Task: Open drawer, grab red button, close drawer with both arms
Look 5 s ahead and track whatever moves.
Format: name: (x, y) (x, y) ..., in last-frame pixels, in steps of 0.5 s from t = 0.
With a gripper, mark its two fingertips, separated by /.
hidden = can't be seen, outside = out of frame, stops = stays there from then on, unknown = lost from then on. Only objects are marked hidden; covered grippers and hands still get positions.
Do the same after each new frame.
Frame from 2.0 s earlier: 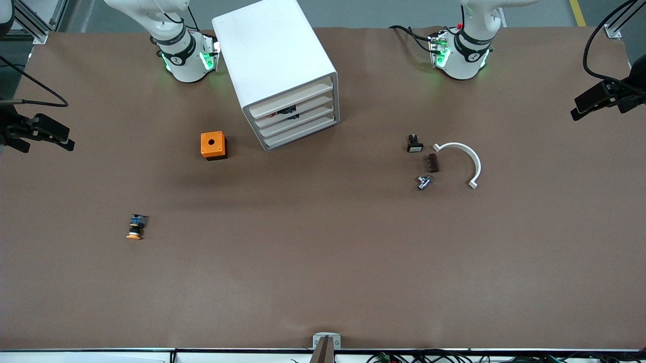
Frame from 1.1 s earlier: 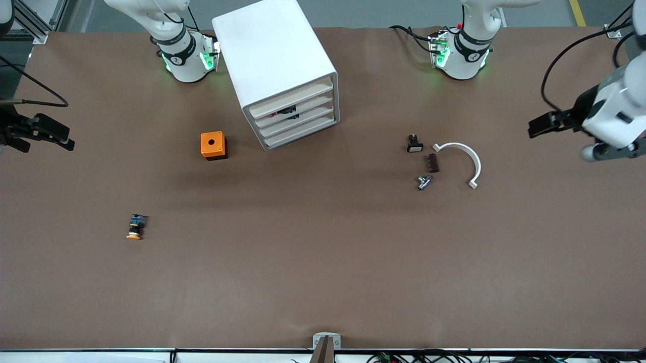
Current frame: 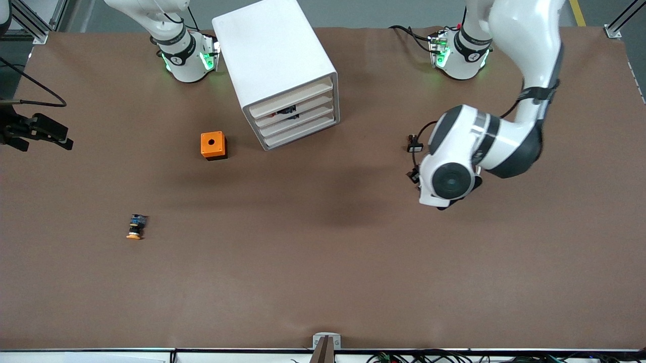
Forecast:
white drawer: (286, 87) (286, 87) (286, 87) (286, 87) (286, 87) (291, 100) (299, 120) (302, 128) stops
red push button: (284, 111) (284, 111) (284, 111) (284, 111) (284, 111) (290, 123) (299, 143) (301, 150) stops
robot's left gripper: (419, 168)/(444, 149) (376, 152)/(392, 130) (343, 139)/(350, 115) (325, 124)/(324, 105) (315, 110)/(313, 98) (313, 105)/(312, 102) (329, 138)/(329, 135) (332, 154)/(330, 144) (364, 190)/(360, 168) (426, 217)/(425, 188) (450, 216)/(458, 188)
robot's right gripper: (29, 148)/(70, 146) (29, 147)/(70, 146) (29, 147)/(69, 146) (33, 147)/(72, 147) (37, 150)/(75, 149) (42, 147)/(79, 146) (44, 144)/(80, 144) (61, 142)/(94, 151) (150, 131)/(178, 151) (224, 144)/(245, 167) (276, 140)/(293, 164)

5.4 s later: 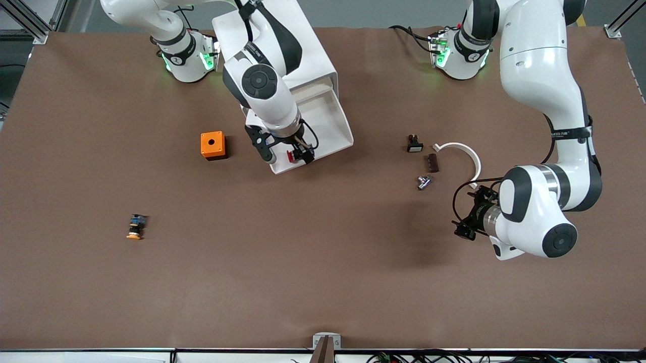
white drawer: (302, 129) (302, 129) (302, 129) (302, 129) (302, 129) (302, 129) (297, 117) (288, 92) (286, 87) stops
red push button: (300, 153) (298, 153) (288, 157) (249, 177) (193, 208) (169, 226) (163, 231) (166, 226) stops
robot's left gripper: (455, 221)/(469, 195) (458, 221)/(477, 197) (464, 218)/(487, 199) (432, 218)/(457, 204) (396, 207)/(422, 196) (351, 180)/(377, 171) (318, 152)/(343, 142) (303, 126)/(327, 117) (299, 118)/(323, 109) (335, 161)/(360, 146) (415, 203)/(440, 184)
robot's right gripper: (294, 135)/(309, 158) (299, 141)/(308, 154) (297, 145)/(304, 154) (262, 164)/(270, 173) (193, 199)/(204, 203) (155, 226)/(166, 228) (158, 225)/(168, 226) (161, 220)/(172, 221) (159, 220)/(172, 221) (142, 226)/(168, 227) (112, 226)/(141, 225)

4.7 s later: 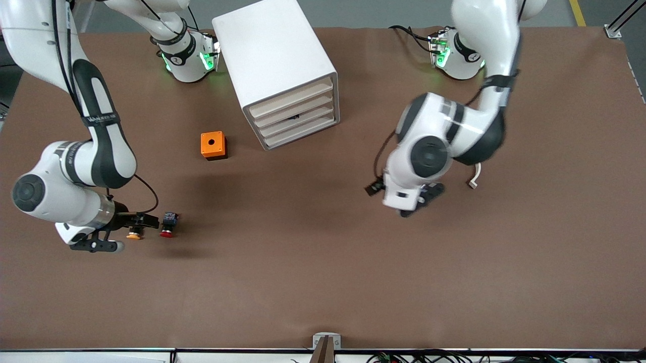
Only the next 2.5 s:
robot's left gripper: (373, 187)/(398, 169) (452, 205)/(479, 185) (513, 203)/(544, 184) (548, 182)/(585, 169) (585, 147)/(629, 141) (560, 135)/(603, 133)
robot's right gripper: (129, 225)/(157, 226) (87, 226)/(119, 223) (56, 192)/(91, 187) (30, 171)/(68, 170) (30, 154)/(70, 153) (33, 147)/(74, 145)

